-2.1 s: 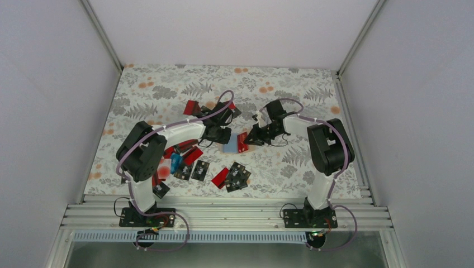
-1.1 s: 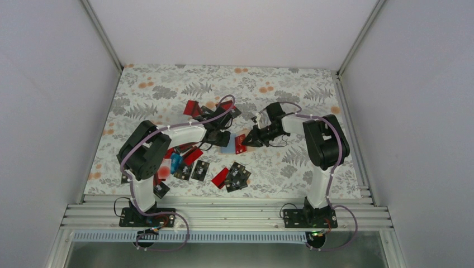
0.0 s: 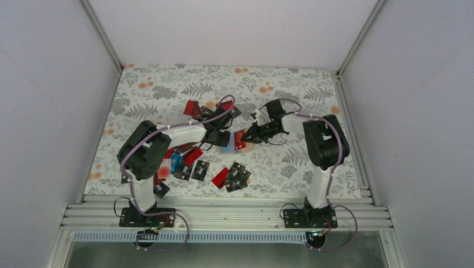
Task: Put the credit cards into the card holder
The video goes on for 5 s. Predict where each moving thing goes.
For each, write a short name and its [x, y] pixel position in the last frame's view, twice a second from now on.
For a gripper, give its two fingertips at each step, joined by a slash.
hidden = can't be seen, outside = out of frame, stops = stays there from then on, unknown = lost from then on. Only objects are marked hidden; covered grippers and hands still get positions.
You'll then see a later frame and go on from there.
red credit card: [240, 140] [239, 141] [238, 142] [236, 144] [235, 144] [233, 144] [230, 145] [228, 147] stops
robot's left gripper: [222, 140]/[222, 140] [222, 140]/[222, 140] [222, 140]/[222, 140] [222, 140]/[222, 140] [222, 140]/[222, 140] [221, 141]/[221, 141] [218, 142]/[218, 142] [216, 144]/[216, 144] [212, 147]/[212, 147] [211, 151]/[211, 151] [213, 151]/[213, 151]
robot's right gripper: [242, 140]/[242, 140] [241, 141]/[242, 141] [240, 142]/[240, 143] [238, 144]/[238, 144] [237, 144]/[237, 144] [235, 144]/[235, 144] [231, 145]/[231, 145] [227, 147]/[230, 149] [228, 148]/[234, 150] [226, 148]/[234, 150] [223, 150]/[232, 151]

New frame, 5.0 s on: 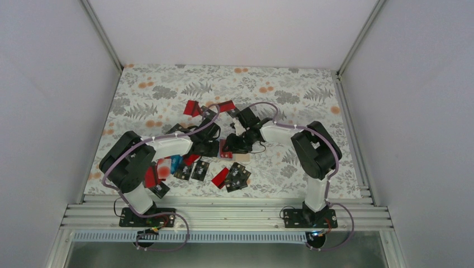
robot's left gripper: [213, 151]/[213, 151] [213, 151]/[213, 151] [210, 152]/[210, 152] [201, 149]/[203, 150] [209, 141]/[212, 141] [217, 147]/[220, 147] [216, 149]/[219, 150] [216, 150]/[219, 150] [213, 151]/[221, 152] stops
robot's right gripper: [223, 151]/[231, 152] [221, 153]/[229, 154] [221, 153]/[232, 155] [221, 150]/[233, 150] [226, 142]/[231, 142] [230, 149]/[231, 149] stops

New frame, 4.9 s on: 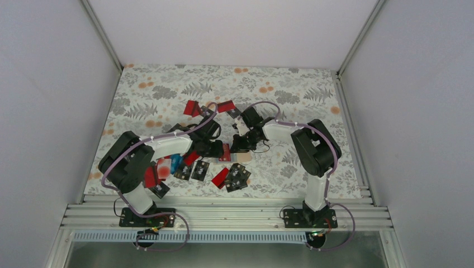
red credit card: [224, 153] [224, 153] [224, 153] [227, 152] [233, 151] [239, 150] stops
robot's left gripper: [215, 153]/[223, 153] [216, 152]/[224, 152] [217, 152]/[225, 152] [221, 149]/[229, 149] [227, 144]/[234, 144] [240, 140]/[248, 140] [248, 140]/[256, 141] [221, 162]/[233, 166] [228, 169]/[240, 175] [236, 177]/[248, 183] [234, 181]/[246, 186]
robot's right gripper: [231, 151]/[232, 151] [231, 151]/[232, 151] [231, 152]/[232, 152] [232, 151]/[232, 151] [238, 146]/[240, 146] [252, 137]/[256, 137] [262, 135]/[269, 136] [250, 166]/[257, 167] [249, 166]/[256, 168] [253, 186]/[260, 187] [248, 197]/[257, 201]

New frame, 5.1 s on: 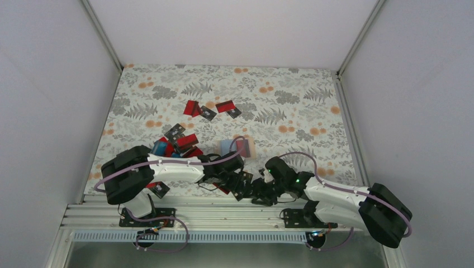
black credit card: [245, 181] [245, 181] [245, 181] [245, 181] [247, 181] [254, 167] [261, 141] [249, 135] [244, 138] [241, 139] [240, 143]
robot's left gripper: [231, 181]/[243, 186] [234, 185]/[244, 189] [233, 187]/[243, 192] [233, 187]/[243, 192] [232, 187]/[242, 192] [227, 179]/[238, 183] [217, 151]/[229, 154] [213, 142]/[223, 143] [217, 141]/[224, 141] [217, 149]/[223, 149] [209, 152]/[218, 153]
robot's right gripper: [243, 196]/[252, 202] [241, 195]/[249, 202] [241, 195]/[247, 201] [241, 196]/[245, 200] [240, 193]/[241, 194] [250, 183]/[250, 184] [260, 144]/[261, 144] [250, 145]/[251, 145] [245, 150]/[245, 150] stops

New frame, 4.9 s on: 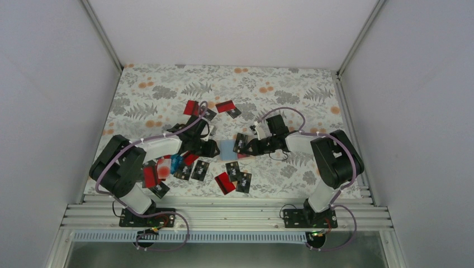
black credit card: [240, 143] [238, 145] [236, 148] [233, 149] [230, 151] stops
robot's right gripper: [243, 151]/[244, 151] [242, 152]/[242, 152] [238, 155]/[239, 155] [235, 157]/[236, 157] [233, 159]/[234, 159] [232, 160]/[233, 160] [230, 160]/[231, 160] [228, 160]/[229, 161] [226, 158]/[232, 161] [233, 158]/[241, 159] [237, 151]/[239, 151]

